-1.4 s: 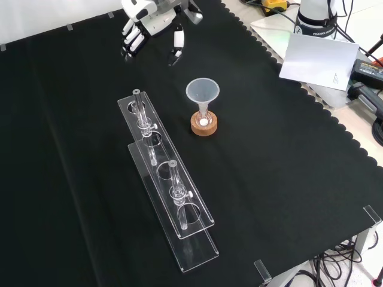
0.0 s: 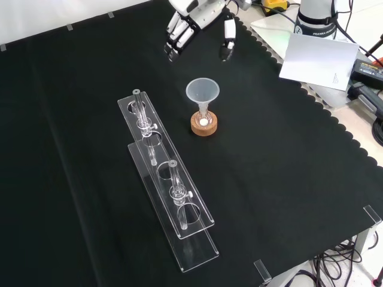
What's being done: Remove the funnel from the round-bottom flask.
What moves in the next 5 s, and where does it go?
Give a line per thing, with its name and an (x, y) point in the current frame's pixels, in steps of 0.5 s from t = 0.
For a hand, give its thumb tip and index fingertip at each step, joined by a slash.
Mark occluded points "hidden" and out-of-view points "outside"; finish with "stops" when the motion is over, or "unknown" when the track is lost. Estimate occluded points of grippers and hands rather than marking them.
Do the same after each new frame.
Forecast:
translucent plastic funnel: (203, 94) (203, 94) (203, 94) (203, 94) (203, 94) (203, 94) (203, 94) (203, 94) (203, 93) (205, 86) (207, 74)
white five-fingered robot hand: (224, 60)/(172, 60) (228, 73)/(175, 77) (230, 84)/(176, 90) (229, 91)/(177, 98) (229, 94)/(177, 103) (229, 95)/(178, 106) (227, 97)/(178, 108) (221, 95)/(182, 106) (221, 94)/(183, 102) (222, 89)/(184, 95) (224, 78)/(184, 82)

